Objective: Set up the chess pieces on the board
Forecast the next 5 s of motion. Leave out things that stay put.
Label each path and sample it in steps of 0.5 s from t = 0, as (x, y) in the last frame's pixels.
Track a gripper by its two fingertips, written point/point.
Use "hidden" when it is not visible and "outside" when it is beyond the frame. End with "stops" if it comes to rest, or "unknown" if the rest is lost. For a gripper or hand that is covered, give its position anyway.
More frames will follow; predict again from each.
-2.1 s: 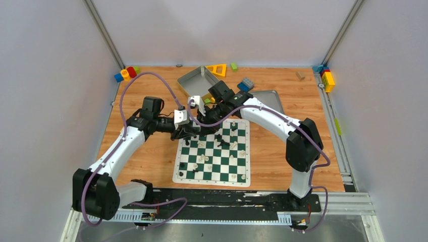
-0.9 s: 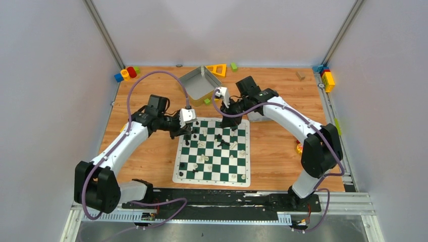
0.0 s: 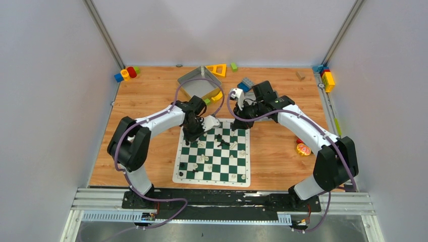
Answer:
black chess pawn: (233, 129) (233, 129) (233, 129) (233, 129) (232, 130) (228, 133) (223, 136) (214, 138) stops
robot's left gripper: (194, 141)/(194, 142) (194, 143)/(194, 143) (195, 143)/(195, 143) (194, 143)/(195, 143) (194, 141)/(196, 146) (193, 132)/(196, 141) (189, 127)/(193, 141) (212, 131)/(209, 147) (215, 133)/(213, 142) (215, 136)/(213, 142) (215, 138)/(214, 141)
robot's right gripper: (232, 127)/(233, 126) (232, 127)/(233, 126) (232, 127)/(233, 126) (233, 128)/(233, 127) (233, 128)/(233, 127) (232, 128)/(232, 127) (222, 137)/(222, 136) (213, 140)/(213, 139) stops

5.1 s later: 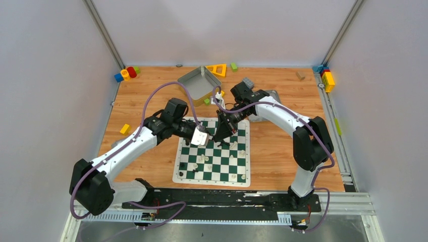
black chess pawn: (211, 140) (212, 132) (213, 124) (215, 118) (216, 114) (215, 114) (215, 115) (215, 121) (195, 136) hidden (193, 151)
robot's left gripper: (215, 138)/(214, 141) (215, 136)/(214, 139) (212, 125)/(213, 127) (213, 114)/(214, 116) (214, 112)/(215, 113) (214, 112)/(215, 113) (211, 111)/(215, 118) (181, 103)/(192, 116) (141, 106)/(157, 111) (130, 111)/(147, 113) (131, 111)/(148, 112)
robot's right gripper: (214, 141)/(214, 140) (216, 138)/(216, 135) (221, 130)/(222, 127) (217, 118)/(219, 116) (217, 113)/(218, 113) (216, 113)/(217, 113) (217, 114)/(217, 114) (221, 118)/(222, 117) (195, 137)/(196, 136) (194, 149)/(195, 148) (197, 151)/(197, 149)

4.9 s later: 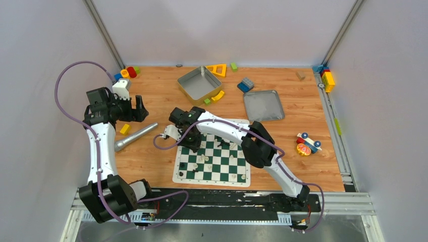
robot's left gripper: (131, 111)/(148, 112) (131, 111)/(148, 113) (131, 111)/(148, 113) (131, 111)/(148, 113) (141, 114)/(155, 123) (142, 118)/(157, 127) (142, 118)/(156, 127) (142, 119)/(156, 128) (142, 119)/(156, 129) (142, 119)/(156, 129) (146, 121)/(158, 132)
robot's right gripper: (196, 150)/(197, 149) (195, 150)/(196, 149) (195, 151)/(195, 149) (194, 152)/(195, 146) (200, 154)/(200, 148) (198, 170)/(198, 166) (195, 175)/(195, 171) (196, 174)/(196, 171) (196, 174)/(196, 171) (195, 173)/(195, 171) (195, 170)/(195, 168)

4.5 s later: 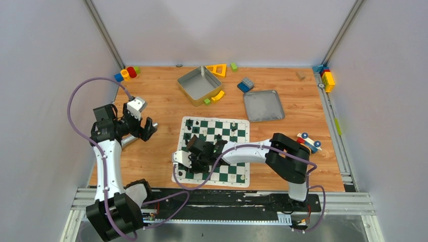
black chess pawn: hidden hidden (203, 142) (204, 142) (205, 142) (205, 142) (207, 138) (209, 122) (211, 115) (212, 113) (213, 112)
robot's left gripper: (142, 119)/(156, 129) (147, 121)/(159, 132) (172, 128)/(176, 143) (200, 133)/(198, 146) (207, 134)/(204, 145) (206, 138)/(205, 143) (206, 138)/(205, 141) (208, 119)/(208, 122) (210, 110)/(211, 112) stops
robot's right gripper: (195, 173)/(195, 171) (195, 169)/(195, 168) (202, 147)/(202, 146) (205, 143)/(205, 142) (206, 143)/(206, 142) (206, 142)/(206, 141) (207, 141)/(207, 139) (217, 118)/(219, 112) (215, 110)/(217, 107) (214, 111)/(215, 110) (213, 112)/(213, 111)

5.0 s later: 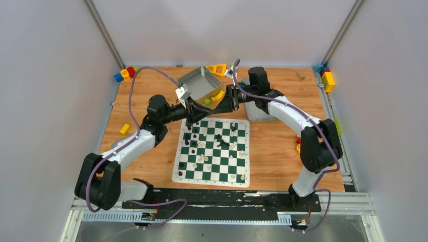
black chess pawn: (213, 112) (212, 112) (211, 113) (212, 114) (201, 132) hidden hidden (193, 158) stops
robot's left gripper: (211, 110)/(212, 112) (211, 112)/(212, 113) (211, 112)/(212, 114) (202, 112)/(207, 124) (163, 110)/(177, 122) (127, 117)/(146, 120) stops
robot's right gripper: (213, 112)/(213, 111) (212, 111)/(213, 111) (212, 112)/(212, 112) (214, 112)/(215, 112) (202, 131)/(202, 131) (193, 151)/(193, 150) (194, 156)/(194, 155) (195, 157)/(195, 156) (194, 158)/(194, 157) (193, 160)/(193, 156) (194, 148)/(196, 138)

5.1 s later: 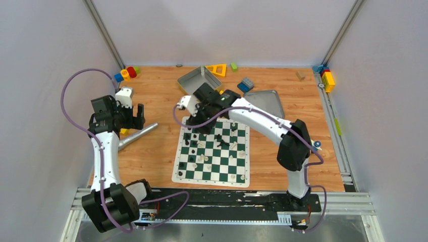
black chess piece: (219, 137) (219, 137) (219, 137) (219, 137) (211, 137) (191, 138) hidden (184, 154) (184, 156) stops
robot's left gripper: (125, 117)/(144, 120) (126, 117)/(145, 120) (126, 117)/(145, 120) (126, 117)/(145, 120) (126, 117)/(144, 120) (122, 118)/(141, 120) (111, 117)/(132, 117) stops
robot's right gripper: (202, 133)/(205, 124) (217, 133)/(222, 126) (218, 135)/(221, 130) (218, 136)/(220, 134) (215, 132)/(216, 131) (188, 139)/(188, 137) (186, 149)/(186, 148) (185, 151)/(185, 149) (183, 155)/(183, 154) (184, 157)/(185, 155) (185, 158)/(185, 157)

